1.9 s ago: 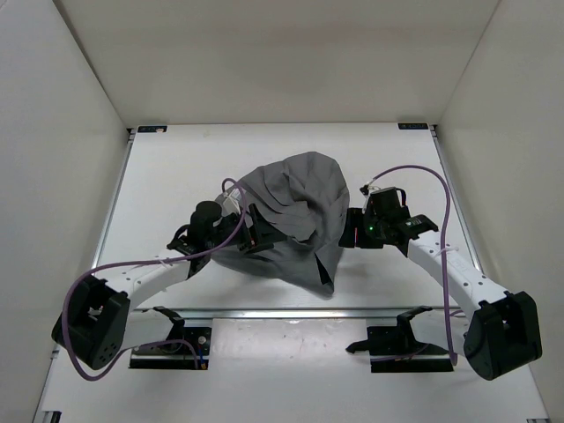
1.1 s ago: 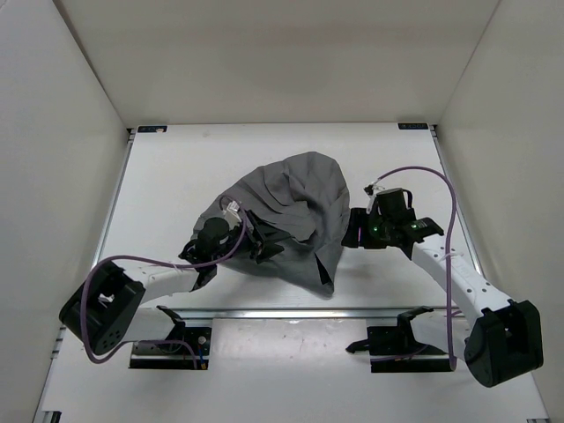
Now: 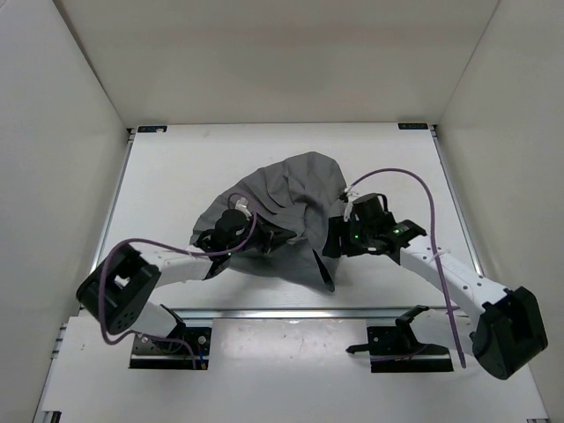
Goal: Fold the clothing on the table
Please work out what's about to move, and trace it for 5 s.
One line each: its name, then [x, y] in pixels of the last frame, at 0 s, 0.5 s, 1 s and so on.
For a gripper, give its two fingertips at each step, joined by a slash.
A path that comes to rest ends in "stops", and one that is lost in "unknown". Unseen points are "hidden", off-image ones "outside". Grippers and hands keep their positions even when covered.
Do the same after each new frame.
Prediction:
gray pleated skirt: [283, 220] [275, 224] [272, 226] [283, 202] [298, 199] [295, 143] [281, 188] [287, 215] [288, 218] [287, 187] [286, 148]
robot's left gripper: [295, 234]/[295, 233] [283, 252]/[283, 251] [280, 258]/[280, 257] [232, 184]/[232, 183] [225, 161]/[225, 161] [228, 109]/[229, 108] [242, 231]/[243, 229] [232, 260]/[243, 252] [236, 272]/[239, 270] [233, 268]/[235, 267] [230, 169]/[231, 168]
robot's right gripper: [324, 253]/[336, 251] [318, 252]/[330, 252] [314, 256]/[316, 256] [337, 190]/[337, 190] [362, 156]/[362, 156] [334, 108]/[334, 108] [334, 201]/[335, 201] [339, 238]/[353, 243] [336, 268]/[343, 271] [343, 258]/[343, 258] [340, 173]/[340, 173]

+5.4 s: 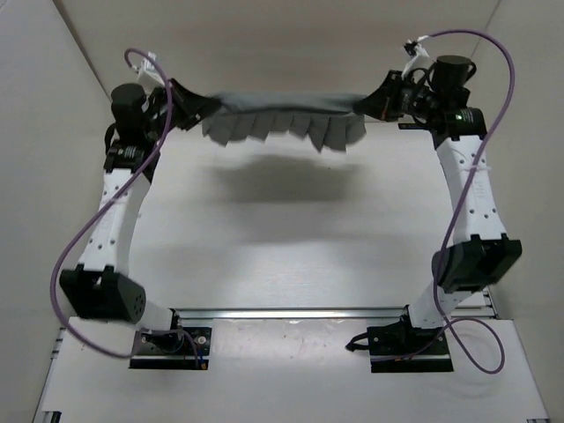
gray pleated skirt: [285, 117] [282, 185] [286, 220] [293, 230] [297, 235] [298, 234] [300, 232] [300, 232] [304, 231] [303, 230] [289, 230]
robot's left gripper: [217, 102]/[218, 101] [238, 266]/[240, 265] [236, 278]/[237, 276] [230, 262]/[231, 261] [231, 238]/[233, 236] [232, 217]/[244, 208] [223, 237]/[237, 227] [216, 264]/[231, 253] [231, 260]/[231, 260] [243, 260]/[243, 260] [242, 257]/[242, 257]
robot's right gripper: [354, 108]/[354, 108] [335, 238]/[335, 238] [346, 271]/[346, 271] [355, 264]/[355, 264] [352, 238]/[352, 238] [351, 218]/[354, 221] [361, 216]/[375, 226] [359, 251]/[374, 263] [361, 261]/[361, 261] [359, 216]/[359, 216] [284, 219]/[284, 219]

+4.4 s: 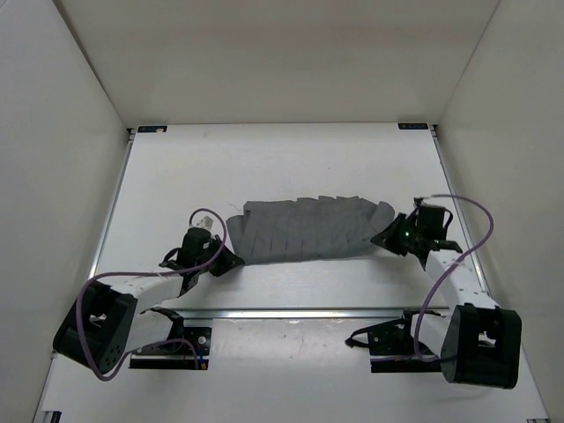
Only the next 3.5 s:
gray pleated skirt: [307, 230] [292, 230] [277, 231] [264, 231] stops
robot's left gripper: [242, 261]/[242, 261] [243, 257]/[243, 257] [241, 258]/[241, 258] [237, 260]/[237, 260] [226, 259]/[236, 252] [220, 275]/[234, 266] [219, 279]/[233, 271] [217, 281]/[238, 272]
robot's right gripper: [372, 239]/[372, 239] [298, 210]/[298, 210] [257, 234]/[257, 234] [240, 250]/[241, 250] [245, 232]/[253, 227] [295, 227]/[301, 226] [283, 238]/[283, 238] [285, 211]/[285, 211]

